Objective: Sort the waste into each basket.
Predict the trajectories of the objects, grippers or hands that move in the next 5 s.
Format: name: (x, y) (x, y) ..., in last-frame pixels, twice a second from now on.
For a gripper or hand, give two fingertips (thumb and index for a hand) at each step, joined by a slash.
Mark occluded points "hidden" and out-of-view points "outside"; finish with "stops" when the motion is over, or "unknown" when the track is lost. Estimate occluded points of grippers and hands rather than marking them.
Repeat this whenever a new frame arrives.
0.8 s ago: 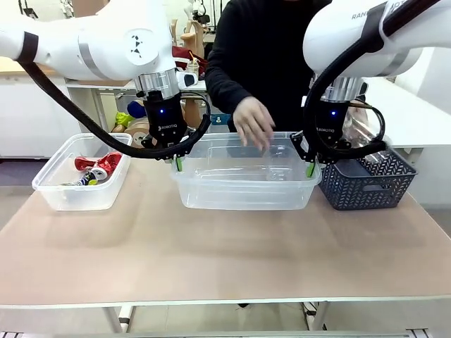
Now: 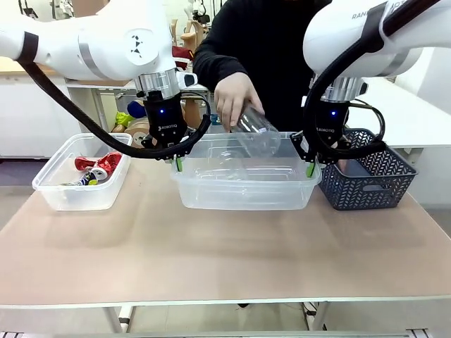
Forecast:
clear plastic bin: (245, 171) (245, 171) (245, 171) (245, 171) (245, 171) (245, 171) (244, 164) (240, 143) stops
crumpled clear plastic bottle: (230, 168) (221, 173) (212, 178) (210, 180) (210, 181) (210, 181) (210, 174) (209, 153) stops
large clear plastic bottle: (252, 128) (253, 146) (254, 165) (254, 170) (254, 172) (254, 173) (252, 165) (247, 146) stops
plastic bottle with pink label and blue cap: hidden hidden (255, 97) (250, 123) (245, 148) (247, 148) (246, 143) (242, 126) (243, 128) stops
hand on the left: (264, 113)/(233, 125) (264, 95)/(248, 107) (264, 78)/(262, 89) (246, 86)/(249, 97) (226, 100)/(231, 111) (211, 108)/(221, 125) (193, 118)/(206, 147) (195, 118)/(205, 140) stops
hand on the right: (338, 162)/(345, 173) (317, 135)/(324, 151) (296, 108)/(304, 128) (293, 105)/(302, 120) (293, 106)/(301, 115) (289, 106)/(285, 120) (292, 118)/(278, 147) (285, 116)/(272, 139) stops
robot's left gripper: (180, 170)/(178, 171) (180, 170)/(178, 171) (180, 170)/(178, 171) (180, 170)/(178, 171) (180, 170)/(178, 171) (180, 170)/(178, 171) (182, 160)/(180, 160) (183, 143)/(181, 144) (185, 146)/(183, 146) (185, 145)/(183, 146) (198, 140)/(170, 144)
robot's right gripper: (311, 177)/(309, 176) (311, 177)/(309, 176) (311, 177)/(309, 176) (311, 177)/(309, 176) (311, 177)/(309, 176) (311, 177)/(309, 176) (309, 166)/(307, 166) (297, 146)/(295, 146) (300, 148)/(298, 148) (300, 148)/(298, 148) (312, 142)/(288, 140)

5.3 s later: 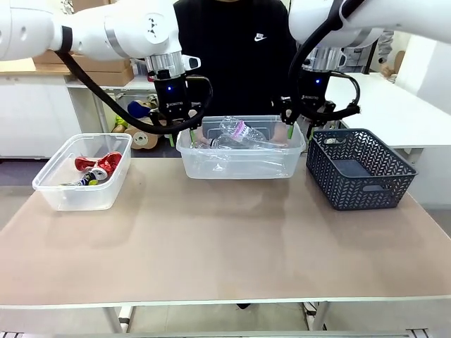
clear plastic bin: (240, 147) (240, 148) (239, 148) (239, 149) (237, 148) (236, 148) (232, 138) (178, 149) (156, 171) stops
crumpled clear plastic bottle: (210, 155) (210, 155) (210, 155) (210, 156) (208, 155) (206, 154) (200, 142) (162, 141) (151, 158) stops
large clear plastic bottle: (247, 149) (247, 149) (247, 149) (247, 150) (245, 150) (242, 149) (238, 139) (173, 150) (153, 173) stops
plastic bottle with pink label and blue cap: (243, 131) (243, 131) (243, 132) (243, 132) (242, 132) (240, 132) (242, 123) (197, 139) (180, 168) stops
hand on the left: (193, 116)/(206, 142) (193, 117)/(205, 142) (193, 118)/(204, 142) (193, 118)/(204, 142) (192, 117)/(202, 141) (191, 116)/(199, 139) (191, 104)/(189, 128) (180, 118)/(187, 132) (173, 134)/(176, 145) (177, 135)/(173, 145) (181, 138)/(177, 147)
hand on the right: (285, 118)/(272, 142) (284, 118)/(272, 142) (283, 118)/(271, 142) (283, 118)/(271, 143) (281, 118)/(271, 143) (279, 117)/(270, 142) (283, 110)/(277, 134) (220, 127)/(228, 163) (259, 139)/(256, 145) (290, 154)/(296, 157) (292, 154)/(297, 157)
robot's left gripper: (193, 143)/(176, 145) (198, 136)/(167, 141) (198, 137)/(167, 142) (198, 137)/(167, 142) (195, 108)/(161, 117) (151, 115)/(122, 134) (142, 126)/(115, 146) (102, 75)/(98, 118) (11, 26)/(43, 87) (10, 22)/(42, 84) (9, 22)/(41, 84)
robot's right gripper: (314, 137)/(285, 135) (312, 135)/(281, 131) (313, 140)/(281, 136) (313, 138)/(281, 134) (323, 118)/(291, 111) (361, 123)/(335, 94) (369, 133)/(344, 102) (384, 93)/(381, 38) (438, 83)/outside (435, 85)/outside (436, 85)/outside

